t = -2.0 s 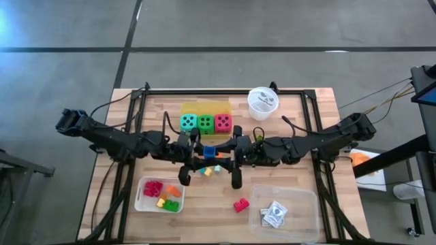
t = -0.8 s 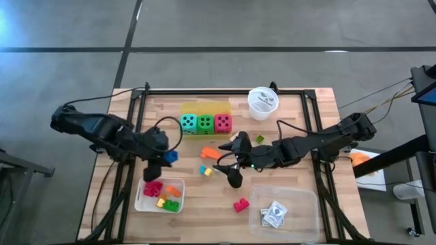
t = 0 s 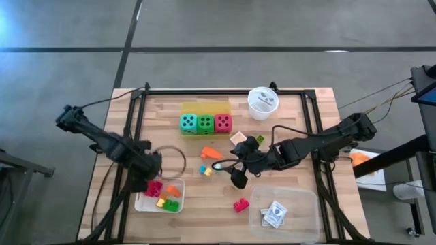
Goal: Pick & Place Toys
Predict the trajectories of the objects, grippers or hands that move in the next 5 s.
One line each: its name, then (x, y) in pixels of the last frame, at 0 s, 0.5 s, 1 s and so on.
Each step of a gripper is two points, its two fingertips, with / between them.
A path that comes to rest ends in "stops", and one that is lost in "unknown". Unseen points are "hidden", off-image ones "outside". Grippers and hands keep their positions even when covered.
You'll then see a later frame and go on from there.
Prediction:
green brick: (171, 206) (171, 206) (171, 206) (171, 205) (172, 203) (172, 200) (171, 191) stops
orange brick: (173, 191) (173, 191) (173, 191) (173, 191) (172, 191) (170, 188) (165, 178) stops
robot's left gripper: (149, 169)/(149, 174) (150, 194)/(148, 200) (149, 198)/(147, 204) (147, 197)/(146, 203) (149, 200)/(148, 205) (150, 199)/(148, 208) (151, 194)/(148, 213) (150, 195)/(147, 214) (164, 180)/(159, 201) (192, 161)/(193, 180) (193, 159)/(205, 170)
robot's right gripper: (223, 168)/(230, 153) (225, 170)/(232, 155) (227, 173)/(233, 158) (227, 173)/(234, 158) (227, 174)/(233, 158) (227, 173)/(233, 158) (227, 174)/(233, 158) (226, 174)/(233, 158) (226, 174)/(233, 158) (231, 177)/(237, 161) (241, 168)/(250, 154)

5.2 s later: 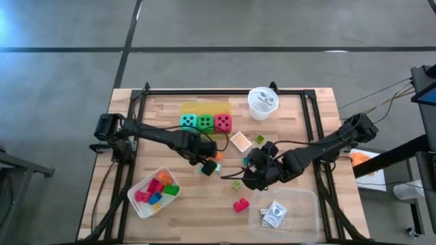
small yellow block: hidden (208, 172) (208, 172) hidden hidden hidden (217, 177) stops
robot's left gripper: (195, 160)/(208, 170) (192, 159)/(208, 163) (190, 165)/(206, 168) (193, 169)/(204, 172) (199, 170)/(202, 172) (202, 171)/(205, 173) (198, 169)/(200, 171) (187, 162)/(190, 165) (167, 180)/(168, 184) (139, 193)/(141, 196) (136, 193)/(138, 196)

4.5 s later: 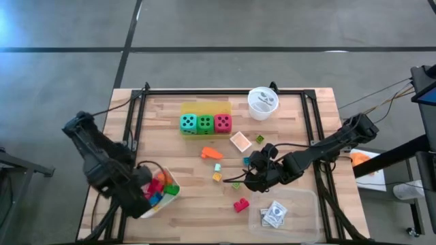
robot's left gripper: (139, 193)/(141, 196) (136, 193)/(138, 196) (145, 195)/(147, 198) (156, 192)/(158, 195) (168, 188)/(168, 191) (169, 189)/(167, 192) (169, 189)/(167, 192) (173, 185)/(167, 195) (176, 187)/(170, 198) (177, 183)/(171, 195) (200, 162)/(199, 175)

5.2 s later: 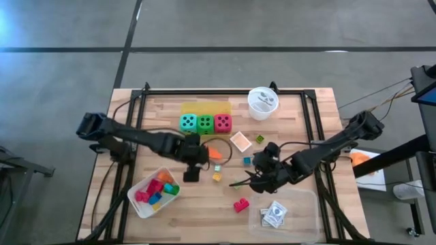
orange toy carrot: (212, 153) hidden hidden (211, 154) (211, 155) (210, 155) (209, 155) (205, 157) (193, 173) hidden hidden
robot's left gripper: (202, 155)/(202, 168) (213, 149)/(209, 161) (215, 148)/(211, 159) (214, 151)/(210, 162) (212, 152)/(207, 162) (206, 151)/(203, 161) (202, 155)/(201, 159) (198, 155)/(197, 160) (188, 167)/(187, 172) (166, 182)/(168, 187) (146, 189)/(149, 193)
robot's right gripper: (246, 171)/(253, 156) (259, 169)/(267, 156) (259, 170)/(267, 157) (259, 170)/(267, 157) (258, 170)/(266, 157) (258, 170)/(266, 157) (258, 170)/(266, 157) (257, 169)/(265, 156) (253, 169)/(261, 156) (243, 170)/(251, 157) (239, 163)/(247, 148)

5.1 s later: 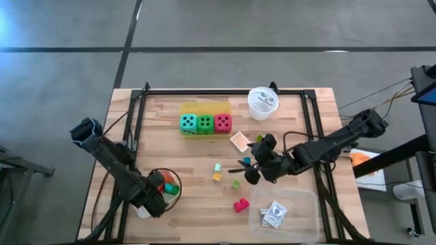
robot's left gripper: (145, 190)/(148, 195) (149, 194)/(152, 198) (147, 195)/(151, 198) (146, 190)/(150, 194) (146, 190)/(150, 194) (141, 189)/(152, 199) (137, 188)/(149, 198) (152, 174)/(165, 184) (163, 157)/(173, 171) (162, 158)/(171, 172) (161, 158)/(169, 173)
robot's right gripper: (239, 161)/(247, 146) (239, 162)/(247, 147) (239, 162)/(247, 147) (239, 162)/(247, 147) (239, 162)/(247, 147) (239, 162)/(247, 147) (239, 163)/(247, 148) (239, 163)/(248, 149) (237, 145)/(249, 136) (234, 144)/(246, 135) (237, 148)/(248, 138)

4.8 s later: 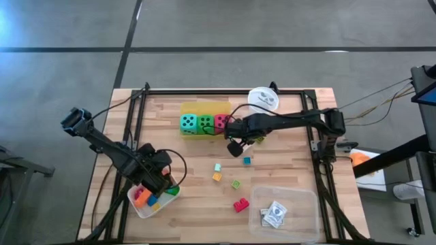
orange and white card deck: (240, 142) (240, 142) (240, 142) (240, 142) (240, 142) hidden hidden (243, 140) hidden (255, 138) (266, 166)
robot's right gripper: (238, 146)/(249, 136) (238, 148)/(248, 139) (236, 148)/(247, 139) (237, 149)/(248, 141) (239, 151)/(249, 142) (239, 150)/(247, 142) (238, 151)/(247, 143) (240, 149)/(248, 141) (251, 146)/(260, 137) (258, 152)/(267, 142) (272, 184)/(275, 169)

